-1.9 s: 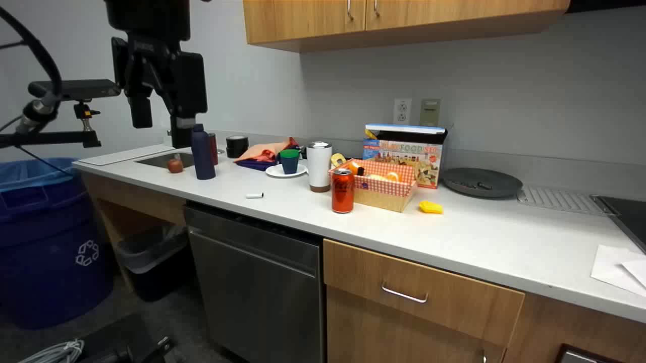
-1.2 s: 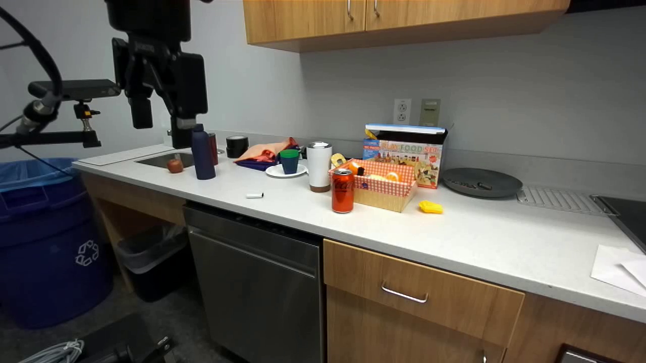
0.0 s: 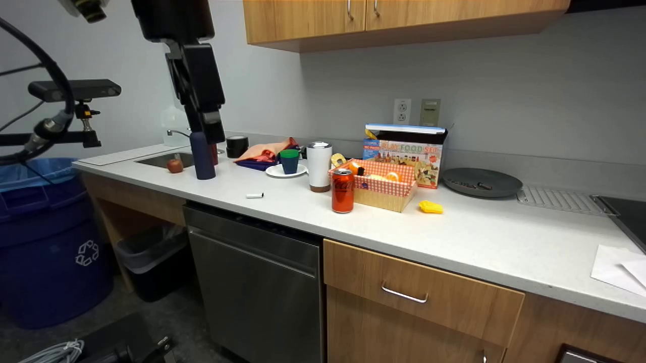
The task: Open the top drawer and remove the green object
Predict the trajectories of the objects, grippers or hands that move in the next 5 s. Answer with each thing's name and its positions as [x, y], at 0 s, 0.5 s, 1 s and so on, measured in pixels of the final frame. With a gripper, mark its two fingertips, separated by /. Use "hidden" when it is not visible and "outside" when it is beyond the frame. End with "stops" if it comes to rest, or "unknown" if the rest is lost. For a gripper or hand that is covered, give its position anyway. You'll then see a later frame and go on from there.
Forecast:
gripper: [217, 141]/[202, 131] [269, 163]/[252, 145] [341, 221]/[318, 193] [368, 243]/[343, 213] [370, 247]/[345, 216] [400, 292]/[380, 252] [412, 313]/[396, 275] [416, 315]/[400, 277] [422, 329]/[406, 289] [418, 326]/[405, 287] [412, 330]/[401, 291]

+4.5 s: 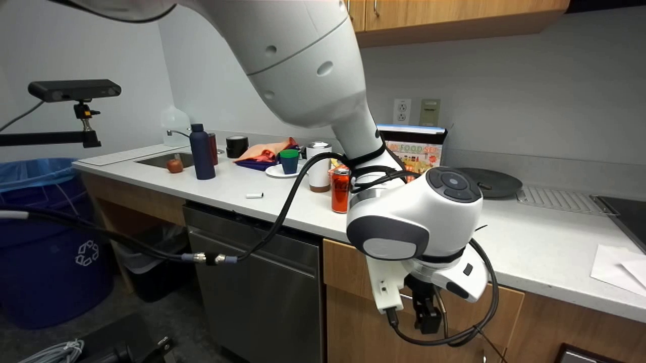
wooden drawer with white interior: [418, 289] [418, 291] [417, 293] [416, 297] [411, 308] [411, 308] [411, 308] [411, 308] [411, 308] [411, 308] [403, 313]
green plush popsicle: hidden hidden hidden hidden [468, 302] [468, 302] [468, 302] [468, 302] [468, 302] [468, 302] [467, 321]
gripper: [419, 326]/[406, 287] [411, 330]/[401, 291] [417, 338]/[408, 298] [410, 356]/[405, 313] outside/[380, 334] outside/[366, 338] [389, 342]/[381, 290] [441, 297]/[424, 253] [436, 340]/[423, 294] [438, 345]/[426, 300] outside/[421, 323]

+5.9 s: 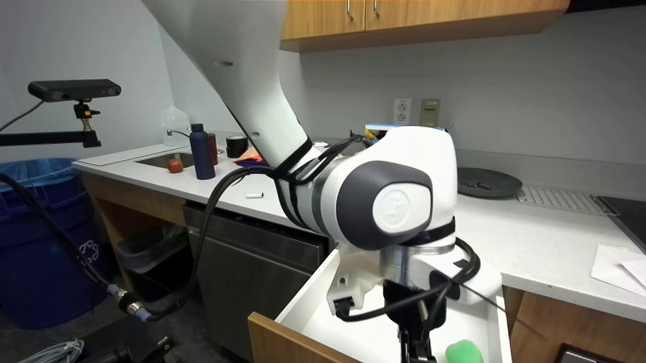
gripper: outside [438, 343]/[418, 305] [464, 326]/[436, 286] [462, 330]/[433, 288] [474, 342]/[442, 296] outside/[463, 317] outside/[459, 325] outside/[458, 329] outside/[469, 338] [485, 362]/[483, 358] [470, 351]/[469, 348]

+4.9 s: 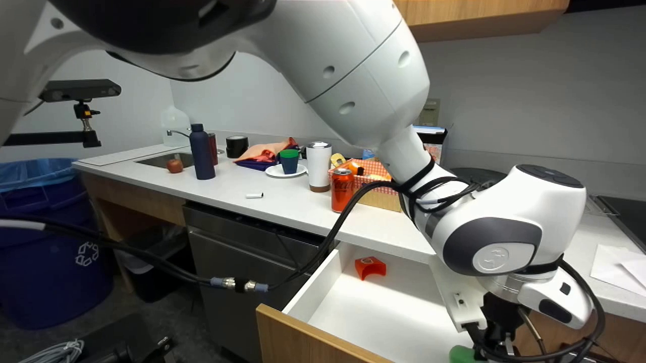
green plush popsicle: [468, 361] [436, 316] [446, 245] [434, 210] [423, 174] [408, 164] [390, 170] [373, 175] stops
gripper: [480, 360]/[479, 358] [443, 303]/[442, 301] [449, 230]/[448, 230] [442, 168]/[441, 168] [426, 144]/[424, 144] [384, 151]/[383, 151] [377, 151]/[368, 151] [387, 152]/[363, 150] [382, 144]/[355, 140] [365, 133]/[338, 129] [349, 127]/[322, 121]

